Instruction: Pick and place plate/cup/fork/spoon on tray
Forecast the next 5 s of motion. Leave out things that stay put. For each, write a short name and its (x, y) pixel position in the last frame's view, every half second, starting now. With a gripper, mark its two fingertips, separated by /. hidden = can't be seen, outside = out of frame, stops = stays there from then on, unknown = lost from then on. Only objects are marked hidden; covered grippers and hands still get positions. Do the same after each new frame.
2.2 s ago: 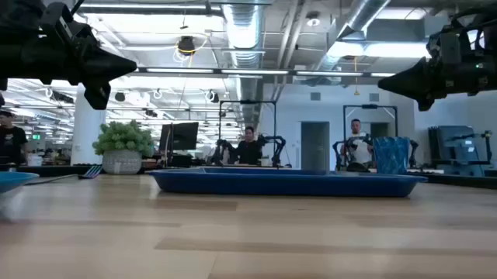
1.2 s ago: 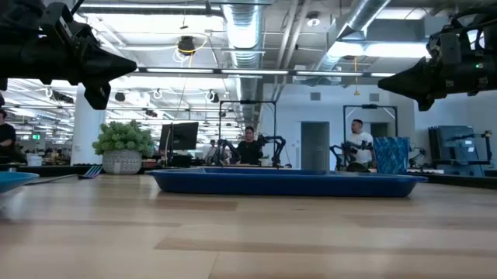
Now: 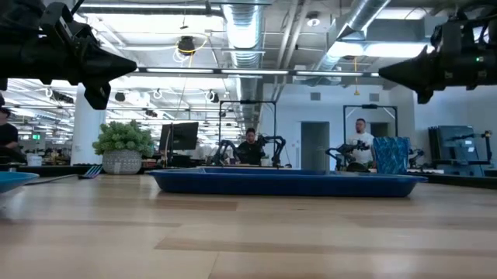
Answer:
dark blue tray: (286, 181) (286, 181) (286, 181) (286, 181) (286, 181) (288, 181) (301, 178) (315, 175) (342, 158) (318, 164) (300, 167)
robot's right gripper: (379, 72)/(379, 74) (380, 58)/(380, 58) (361, 63)/(361, 63) (363, 126)/(367, 129) (360, 153)/(375, 162) (342, 169)/(355, 177) (345, 179)/(348, 181) (342, 154)/(344, 156) (338, 122)/(340, 123) (301, 133)/(301, 133) (275, 147)/(275, 147)

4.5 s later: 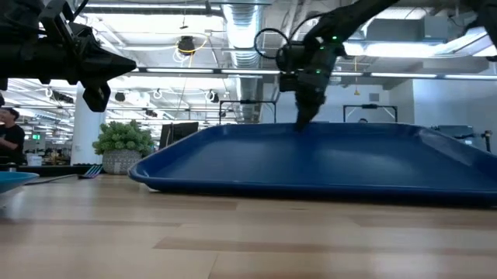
dark blue tray: (318, 164) (300, 167) (285, 170) (287, 172) (288, 174) (284, 174) (282, 175) (285, 180) (287, 184) stops
robot's right gripper: (301, 133)/(301, 133) (275, 147)/(275, 147) (269, 150)/(268, 150) (267, 156)/(267, 156) (265, 155)/(264, 155) (264, 156)/(263, 155) (262, 156)/(261, 156) (262, 156)/(262, 156) (257, 152)/(256, 151) (239, 128)/(239, 128) (225, 115)/(225, 115)

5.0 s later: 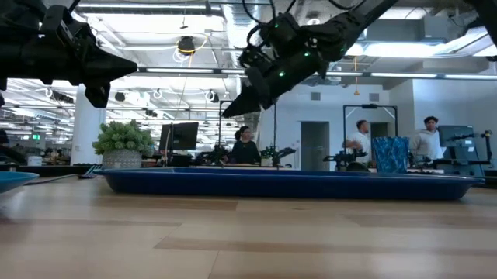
robot's right gripper: (225, 115)/(225, 115) (274, 131)/(274, 131) (278, 142)/(278, 142) (320, 144)/(320, 145) (296, 148)/(296, 148) (288, 167)/(289, 167) (243, 141)/(243, 141) (240, 151)/(240, 151) (246, 155)/(246, 156) (244, 186)/(244, 187) (248, 176)/(248, 177)

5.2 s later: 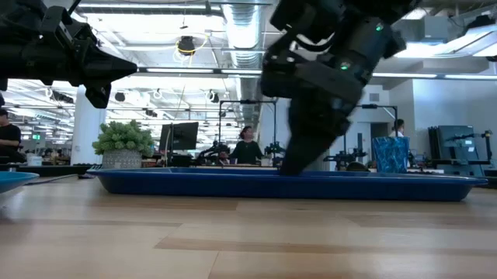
robot's left gripper: (135, 71)/(135, 71) (135, 71)/(135, 71) (135, 71)/(135, 71) (135, 70)/(135, 70) (136, 72)/(136, 72) (136, 73)/(136, 73) (136, 73)/(136, 73) (133, 76)/(133, 76) (119, 88)/(119, 88) (78, 96)/(78, 96) outside
robot's right gripper: (281, 180)/(281, 180) (295, 190)/(295, 190) (294, 189)/(294, 189) (318, 192)/(318, 192) (290, 165)/(290, 165) (263, 151)/(263, 151) (262, 150)/(262, 150) (240, 115)/(240, 115) (235, 85)/(235, 85) (234, 96)/(234, 96) (237, 104)/(237, 104)

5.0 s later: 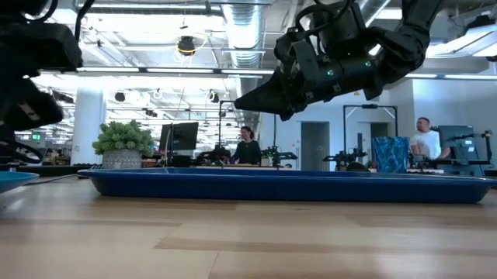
light blue plate: (9, 181) (9, 181) (9, 181) (3, 163) (75, 35) (227, 88) (278, 145) (283, 158) (276, 164) (273, 166) (271, 166)
robot's left gripper: outside outside outside outside (59, 40)/(59, 40) (182, 97)/(182, 97) (227, 133)/(227, 133) (234, 141)/(234, 141) (224, 156)/(224, 156) (222, 159)/(223, 159) (221, 160)/(221, 160)
robot's right gripper: (237, 104)/(237, 104) (237, 107)/(237, 107) (237, 107)/(237, 107) (240, 112)/(240, 112) (283, 71)/(283, 71) (330, 59)/(330, 59) (328, 64)/(328, 65) (322, 74)/(322, 74) (317, 75)/(317, 75) stops

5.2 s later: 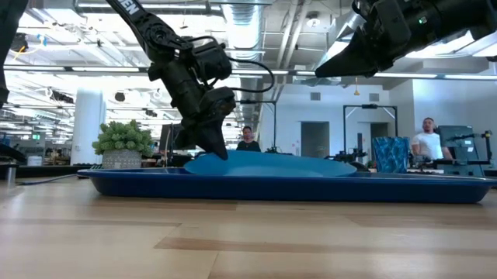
robot's left gripper: (222, 160)/(222, 160) (221, 161)/(222, 160) (222, 161)/(224, 160) (225, 160)/(227, 159) (222, 162)/(226, 159) (233, 138)/(234, 136) (215, 91)/(215, 91) (191, 88)/(191, 88) (190, 87)/(190, 87) (190, 87)/(190, 87) (191, 82)/(191, 82)
robot's right gripper: (317, 73)/(317, 73) (317, 73)/(317, 73) (317, 73)/(317, 73) (317, 73)/(317, 73) (317, 73)/(317, 73) (317, 73)/(317, 73) (316, 77)/(316, 78) (346, 108)/(352, 107) (373, 123)/(385, 121) (370, 141)/(380, 140) (368, 146)/(369, 146)

